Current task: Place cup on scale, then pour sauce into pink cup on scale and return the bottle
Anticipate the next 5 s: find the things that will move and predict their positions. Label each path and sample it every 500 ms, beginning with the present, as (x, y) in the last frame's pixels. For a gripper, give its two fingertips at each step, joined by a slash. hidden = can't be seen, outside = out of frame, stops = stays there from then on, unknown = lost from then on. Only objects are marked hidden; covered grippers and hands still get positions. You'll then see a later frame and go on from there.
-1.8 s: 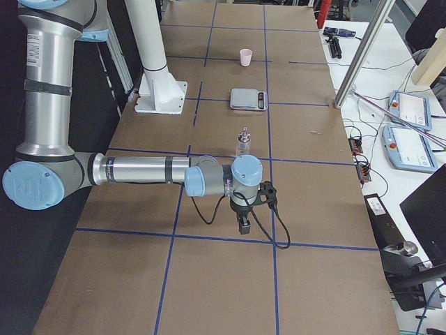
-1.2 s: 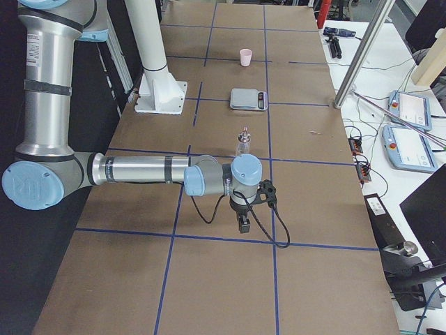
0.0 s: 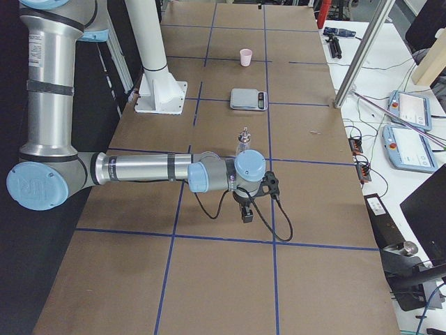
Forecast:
pink cup: (245, 57) (245, 57) (245, 57) (245, 57) (245, 57) (245, 57) (247, 55) (248, 59) (247, 70) (247, 81) (247, 86)
robot's left gripper: (261, 6)/(258, 11) (256, 30)/(254, 35) (249, 41)/(247, 47) (246, 47)/(245, 52) (245, 50)/(244, 55) (244, 52)/(244, 54) (245, 52)/(245, 52) (249, 48)/(249, 48) (243, 59)/(243, 60) (246, 75)/(246, 76) (246, 83)/(246, 83)

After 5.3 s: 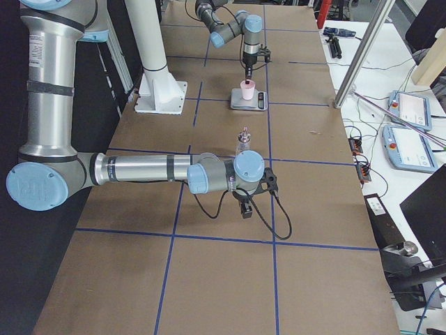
robot's left gripper: (247, 84)/(247, 84) (247, 83)/(247, 85) (246, 75)/(246, 80) (247, 51)/(247, 55) (252, 42)/(252, 46) (253, 41)/(253, 45) stops
robot's right gripper: (238, 189)/(244, 212) (238, 189)/(244, 211) (239, 186)/(244, 208) (242, 155)/(246, 176) (248, 123)/(251, 143) (244, 108)/(247, 127) (237, 117)/(238, 134) (233, 126)/(232, 142) (234, 132)/(233, 147) (237, 136)/(236, 150) (237, 139)/(236, 153)

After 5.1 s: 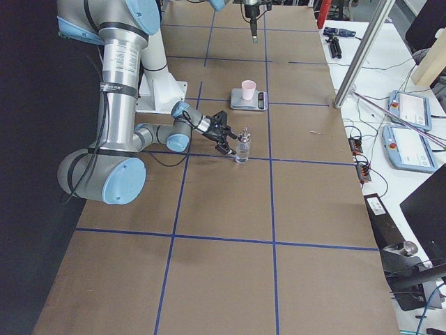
clear glass sauce bottle: (242, 147) (242, 147) (242, 147) (242, 147) (242, 147) (242, 147) (242, 147) (245, 143) (248, 133) (251, 118) (250, 105)
robot's right gripper: (237, 139)/(236, 153) (237, 140)/(236, 154) (239, 142)/(239, 156) (241, 142)/(240, 157) (242, 142)/(241, 156) (245, 144)/(244, 158) (247, 144)/(246, 157) (248, 146)/(247, 156) (254, 135)/(254, 145) (257, 123)/(258, 130) (253, 110)/(254, 112)

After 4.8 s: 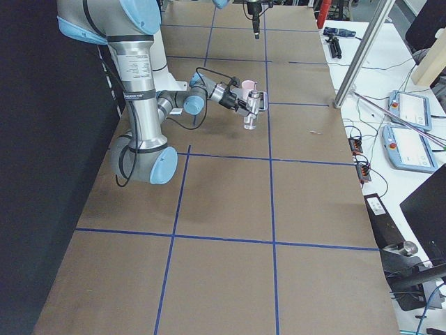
clear glass sauce bottle: (252, 109) (247, 101) (244, 97) (242, 95) (243, 93) stops
robot's right gripper: (256, 114)/(256, 118) (249, 107)/(251, 108) (245, 104)/(247, 102) (244, 103)/(247, 100) (244, 100)/(247, 96) (247, 101)/(250, 96) (249, 104)/(252, 97) stops

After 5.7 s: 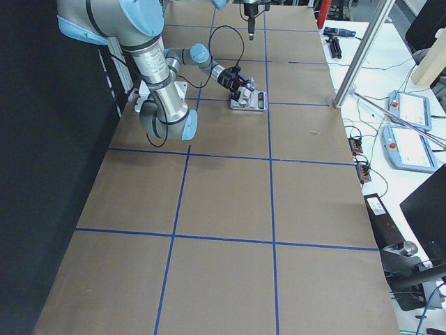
clear glass sauce bottle: (246, 93) (246, 92) (247, 90) (248, 89) (249, 87) (250, 89) (251, 91) (252, 94) (251, 106) (250, 120) (249, 132)
robot's right gripper: (249, 102)/(253, 92) (249, 101)/(253, 91) (249, 100)/(253, 90) (250, 98)/(254, 88) (250, 96)/(254, 88) (252, 96)/(256, 89) (252, 98)/(256, 94) (253, 102)/(257, 101) (254, 112)/(255, 116) (253, 120)/(252, 127) (252, 135)/(252, 144)

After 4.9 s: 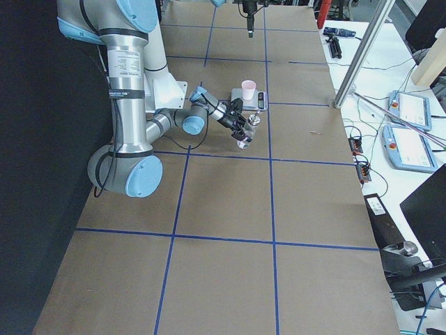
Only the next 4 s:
clear glass sauce bottle: (249, 131) (250, 136) (251, 141) stops
robot's left gripper: (251, 33)/(250, 38) (251, 32)/(249, 38) (250, 32)/(249, 37) (249, 31)/(248, 36) (249, 31)/(248, 36) (249, 31)/(248, 36) (249, 31)/(248, 36) (251, 31)/(249, 36) (259, 25)/(255, 32)
robot's right gripper: (252, 133)/(251, 142) (256, 139)/(255, 148) (255, 141)/(254, 150) (255, 141)/(254, 150) (254, 138)/(252, 151) (249, 137)/(248, 150) (239, 139)/(238, 152) (230, 152)/(230, 165) (231, 160)/(233, 174)

